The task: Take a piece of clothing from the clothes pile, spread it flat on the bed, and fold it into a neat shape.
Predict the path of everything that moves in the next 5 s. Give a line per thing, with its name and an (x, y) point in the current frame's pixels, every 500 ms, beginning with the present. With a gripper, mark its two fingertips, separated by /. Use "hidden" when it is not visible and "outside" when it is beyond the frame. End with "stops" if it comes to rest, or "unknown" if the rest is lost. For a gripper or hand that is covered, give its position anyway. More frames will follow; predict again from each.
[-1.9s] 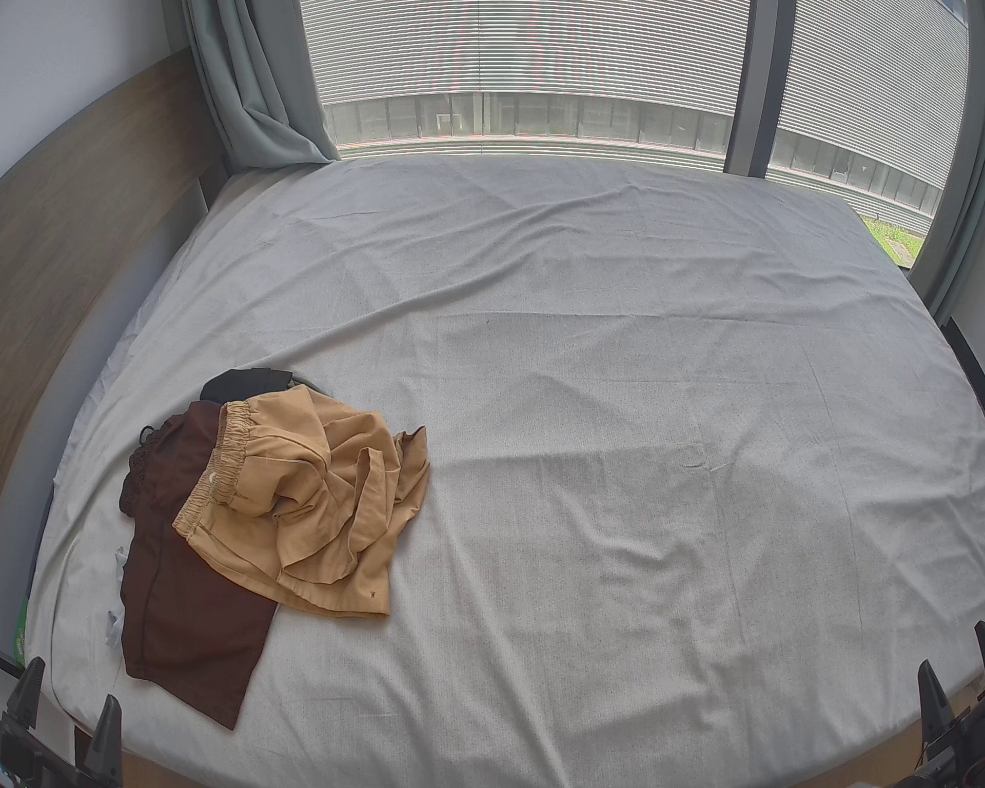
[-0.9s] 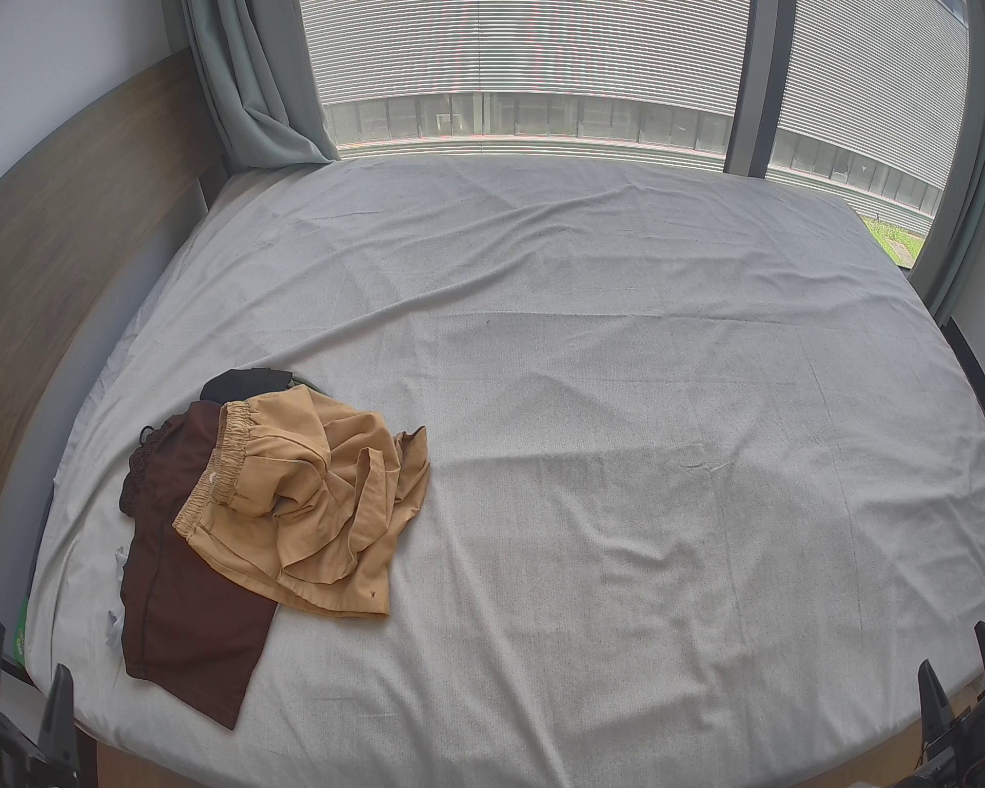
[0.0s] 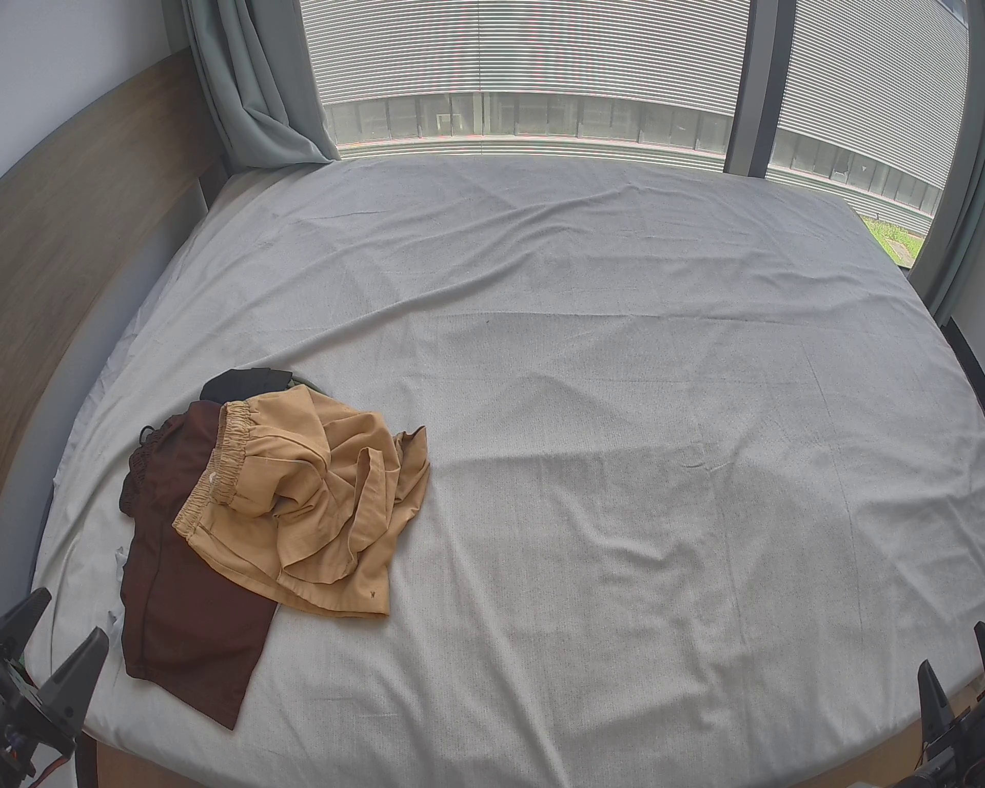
robot's left gripper: (49, 593)/(101, 633) (71, 525)/(120, 546) (109, 502)/(154, 520) (126, 470)/(169, 477) (149, 450)/(191, 450) (170, 439)/(211, 434) (187, 442)/(228, 437) (200, 439)/(239, 433) (215, 445)/(254, 438) (240, 452)/(280, 447) (247, 457)/(287, 451)

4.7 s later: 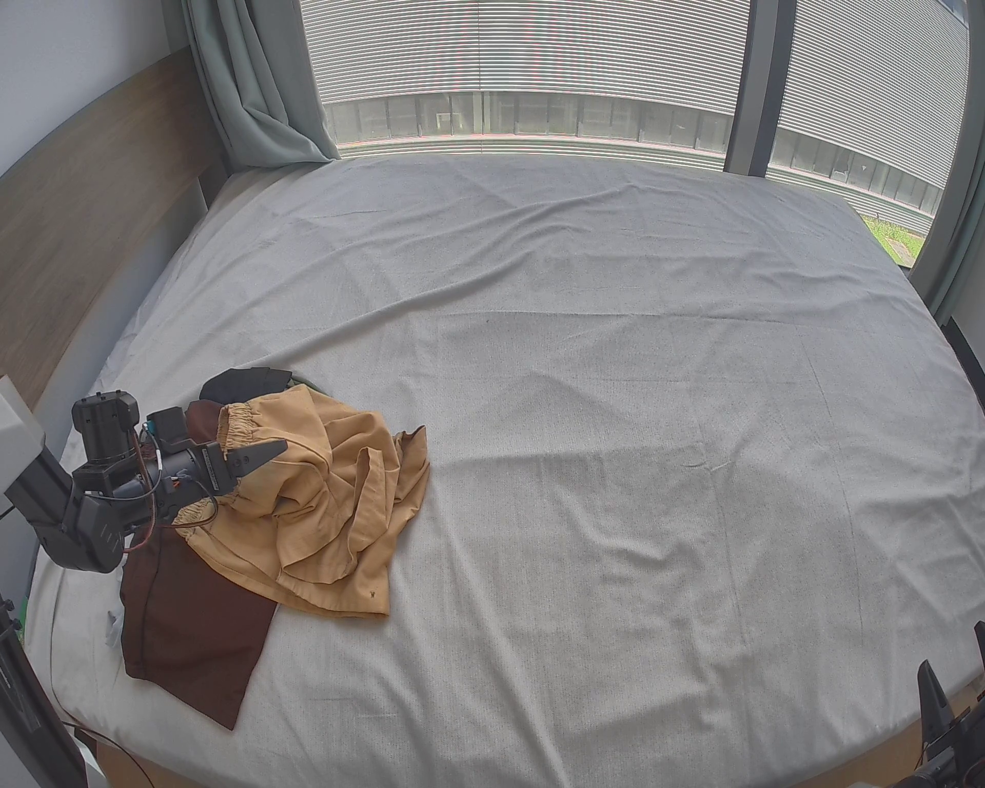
tan drawstring shorts: (308, 505) (308, 505) (309, 504) (309, 503) (309, 500) (309, 498) (309, 496) (309, 494) (308, 490) (318, 488) (357, 489)
robot's left gripper: (245, 453)/(285, 447) (249, 458)/(288, 451) (270, 455)/(272, 455) (257, 451)/(259, 451) (238, 453)/(239, 451) (228, 449)/(230, 448) (217, 438)/(219, 436) (223, 444)/(224, 443) (233, 413)/(234, 410) (246, 370)/(247, 366) (305, 341)/(307, 336)

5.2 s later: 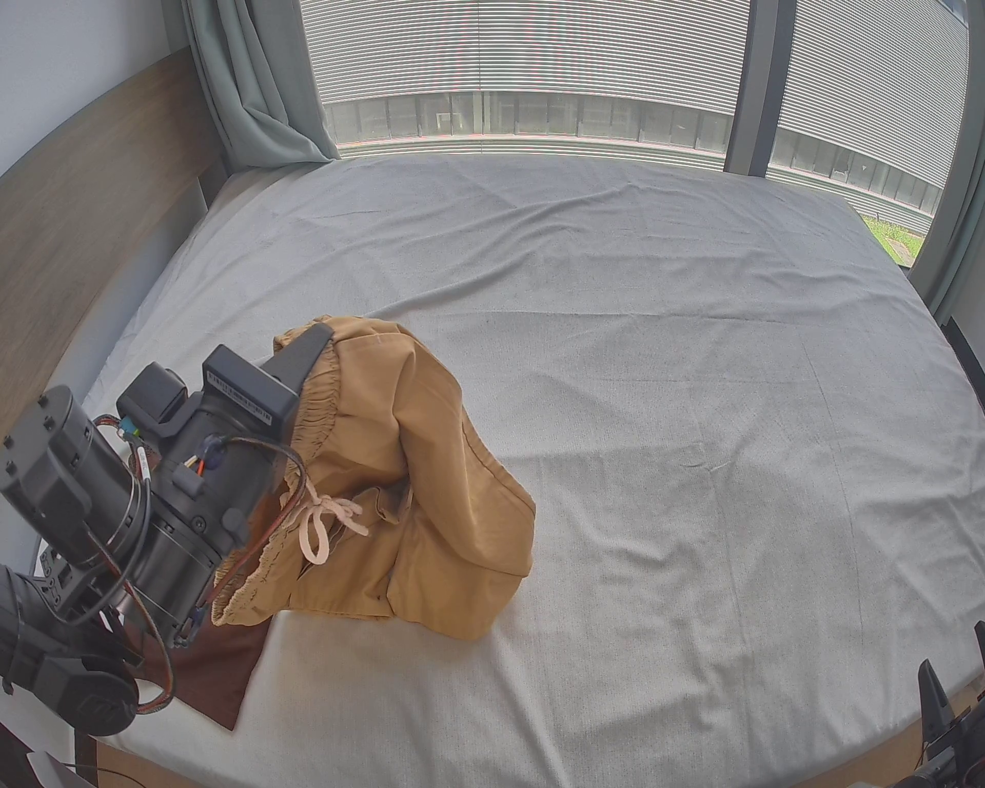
tan drawstring shorts: (380, 489) (429, 494) (489, 516) (531, 537) (599, 561) (695, 573) (646, 566) (596, 560) (561, 558) (546, 562) (541, 569)
robot's left gripper: (325, 339)/(326, 334) (428, 339)/(430, 334) (542, 366)/(545, 362) (675, 419)/(679, 415) (797, 433)/(802, 431) (884, 293)/(889, 287) (729, 309)/(733, 303) (580, 364)/(583, 360) (477, 393)/(479, 390) (418, 405)/(421, 402) (385, 435)/(388, 434)

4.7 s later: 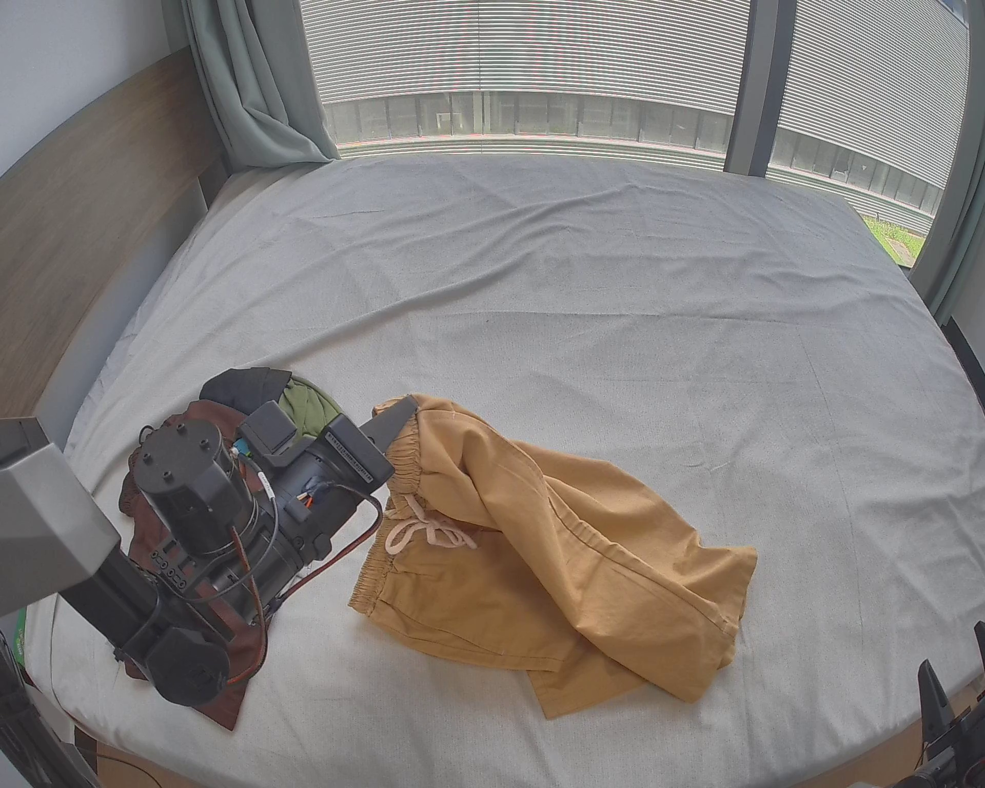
robot's left gripper: (407, 408)/(410, 406) (373, 442)/(376, 440) (359, 451)/(362, 450) (360, 461)/(363, 459) (361, 459)/(364, 458) (362, 460)/(365, 459) stops
robot's right gripper: (926, 661)/(978, 624) (926, 661)/(978, 624) (925, 662)/(977, 624) (924, 663)/(977, 623) (965, 602)/outside (904, 596)/(946, 556) (853, 623)/(891, 580) (811, 610)/(849, 573) (769, 628)/(807, 596) (739, 641)/(775, 621) (695, 637)/(733, 624)

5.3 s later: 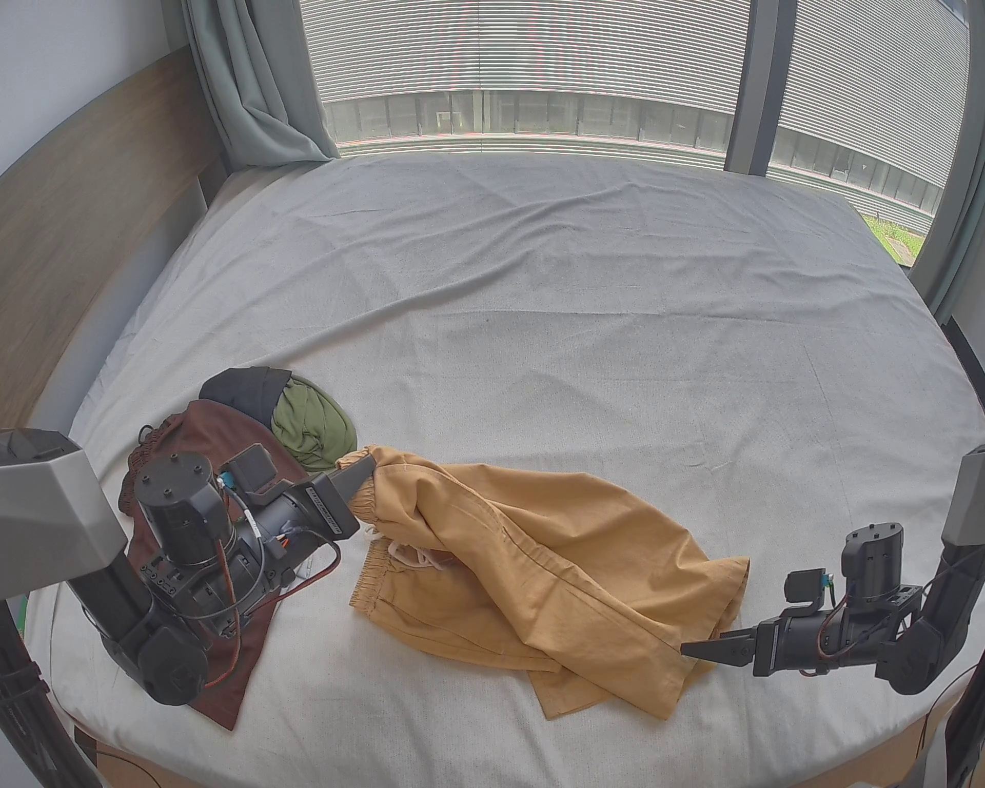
robot's right gripper: (683, 645)/(721, 634) (672, 648)/(710, 635) (658, 669)/(698, 656) (646, 661)/(683, 646) (686, 616)/(688, 616) (728, 519)/(730, 519) (747, 496)/(749, 497) (702, 540)/(713, 545) (679, 538)/(708, 549) (666, 538)/(696, 547) (686, 534)/(688, 534)

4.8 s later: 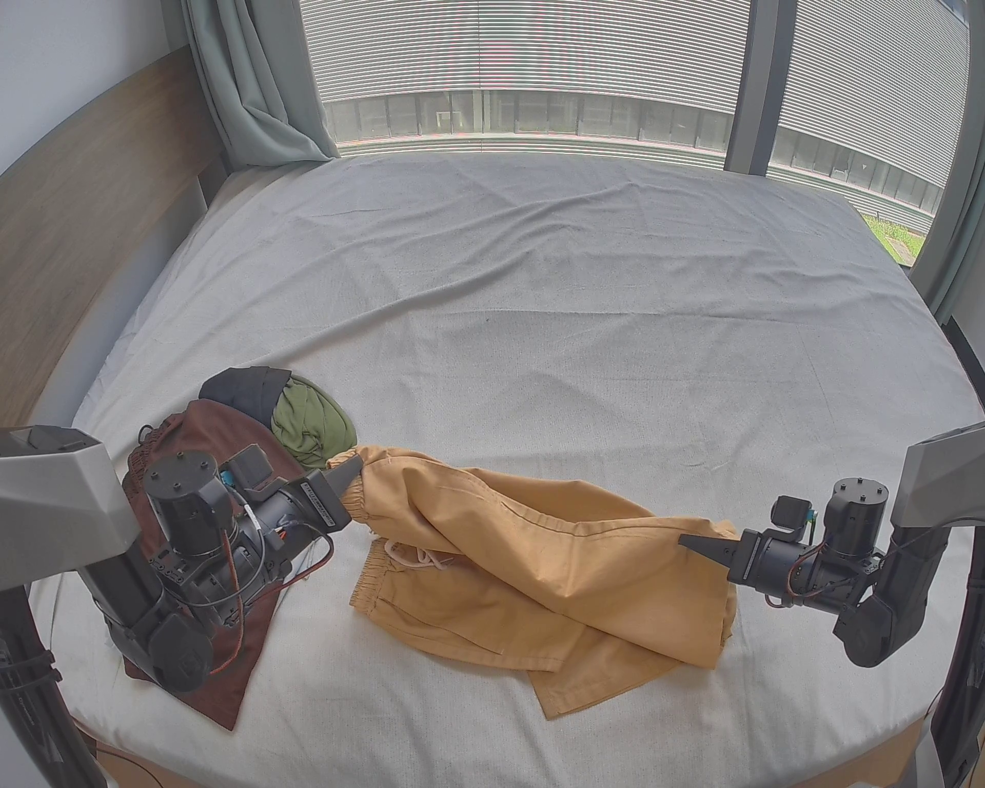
tan drawstring shorts: (537, 573) (535, 569) (534, 566) (533, 566) (523, 555) (512, 541) (504, 535) (504, 528) (507, 522) (509, 514) (509, 509)
robot's left gripper: (356, 464)/(359, 463) (354, 459)/(357, 458) (349, 450)/(352, 449) (349, 449)/(352, 448) (346, 434)/(349, 433) (318, 387)/(321, 386) (291, 401)/(293, 401) (284, 399)/(286, 399) (282, 400)/(285, 400) stops
robot's right gripper: (682, 536)/(689, 538) (693, 521)/(694, 522) (669, 520)/(698, 527) (680, 521)/(689, 523) (691, 503)/(692, 503) (699, 467)/(700, 467) (703, 446)/(704, 446) (710, 431)/(711, 432) (718, 417)/(719, 417) (732, 404)/(733, 404) (741, 396)/(742, 396)

